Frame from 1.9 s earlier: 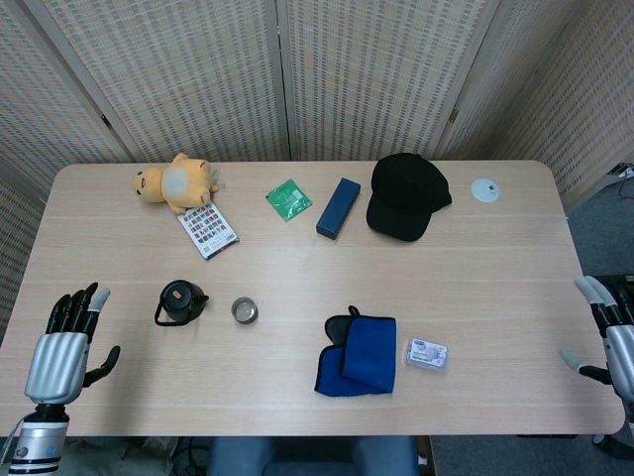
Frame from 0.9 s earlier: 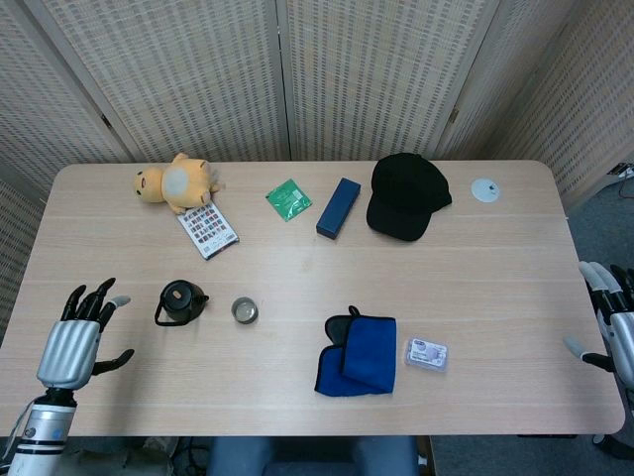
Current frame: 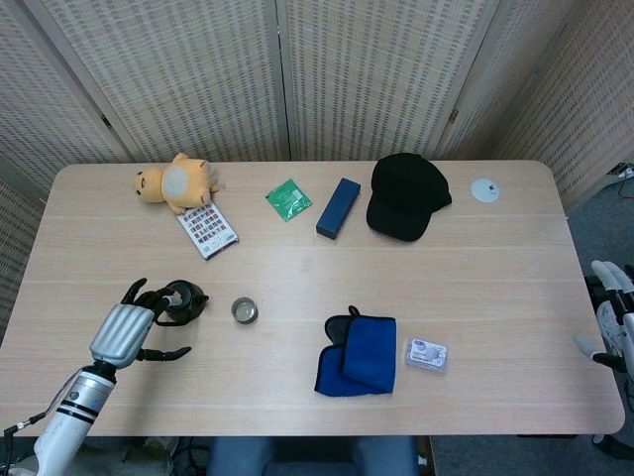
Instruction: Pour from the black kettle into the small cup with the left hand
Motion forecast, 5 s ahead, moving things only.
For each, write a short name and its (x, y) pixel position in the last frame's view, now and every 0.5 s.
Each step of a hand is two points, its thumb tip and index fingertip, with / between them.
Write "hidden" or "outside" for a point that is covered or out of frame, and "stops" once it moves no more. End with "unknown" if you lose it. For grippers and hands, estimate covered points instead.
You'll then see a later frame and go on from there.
left robot hand: (190, 348)/(180, 301) (198, 353)/(186, 309) (203, 354)/(189, 312) (203, 349)/(186, 312) (203, 345)/(184, 312) (201, 343)/(180, 313) (203, 346)/(181, 316) (205, 348)/(183, 317) (207, 351)/(184, 318) (209, 352)/(185, 320) (208, 353)/(184, 323)
right robot hand: (575, 337)/(593, 262) (576, 334)/(592, 260) (585, 330)/(607, 254) (589, 329)/(612, 252) (592, 330)/(615, 254) (595, 330)/(619, 255) (597, 331)/(621, 257) (598, 332)/(623, 258) stops

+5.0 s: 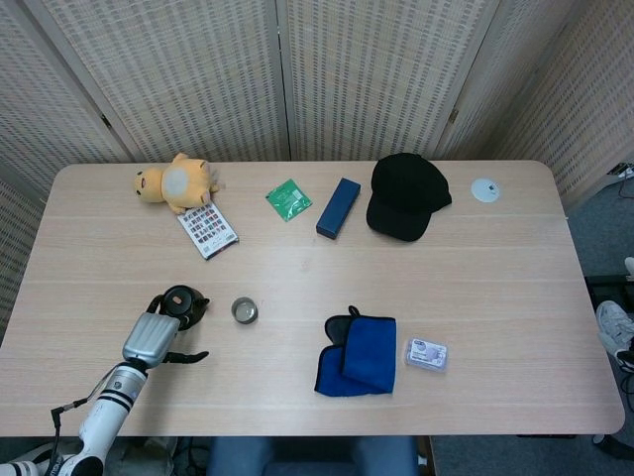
black kettle: (182, 307) (179, 314) (171, 335) (164, 331) (156, 332) (153, 323) (156, 322) (167, 319) (185, 310) (199, 297) (206, 292)
left robot hand: (208, 353)/(184, 323) (206, 350)/(175, 340) (200, 332)/(165, 339) (191, 321)/(155, 332) (183, 312)/(148, 328) (173, 303)/(143, 323) (173, 306)/(145, 323) (186, 304)/(156, 320) (206, 296)/(176, 310) (221, 286)/(193, 297) (231, 283)/(203, 292)
right robot hand: (599, 333)/(626, 260) (602, 333)/(629, 259) (603, 332)/(630, 258) (604, 333)/(631, 258) (606, 335)/(632, 261) (607, 336)/(632, 262) (607, 336)/(632, 262) (608, 335)/(632, 262) (610, 333)/(632, 260) (611, 334)/(632, 261) (613, 337)/(632, 263)

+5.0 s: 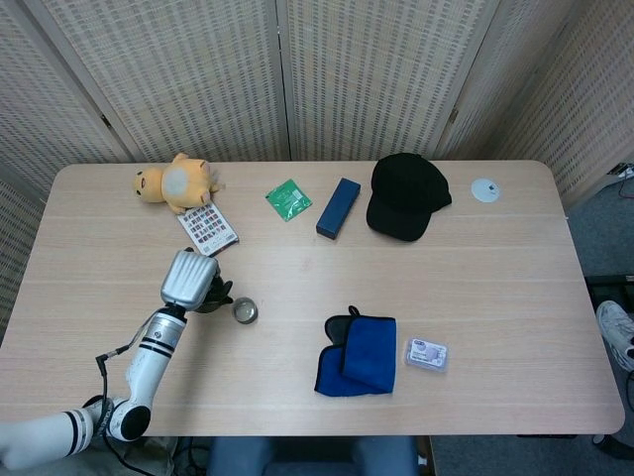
left robot hand: (231, 283)/(203, 292) (239, 284)/(210, 292) (243, 288)/(214, 293) (247, 290)/(217, 294) (247, 291)/(218, 295) (246, 291)/(216, 295) (244, 292)/(214, 294) (243, 292)/(213, 294) (244, 292)/(215, 294) (246, 290)/(216, 293) (234, 276)/(205, 288)

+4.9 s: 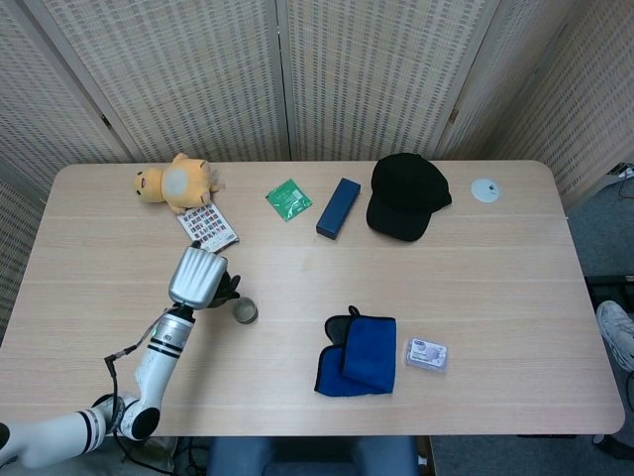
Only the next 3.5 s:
black kettle: (211, 287) (195, 290) (181, 296) (175, 300) (174, 301) stops
left robot hand: (238, 277)/(209, 288) (217, 273)/(190, 290) (202, 273)/(175, 294) (196, 277)/(167, 298) (197, 283)/(166, 301) (197, 287)/(167, 302) (195, 286)/(172, 285) (172, 294)/(152, 269)
right robot hand: outside (619, 341)/(632, 268) (616, 340)/(632, 266) (612, 339)/(632, 264) (611, 338)/(632, 264) (612, 339)/(632, 265) (611, 339)/(632, 265) (592, 338)/(613, 262)

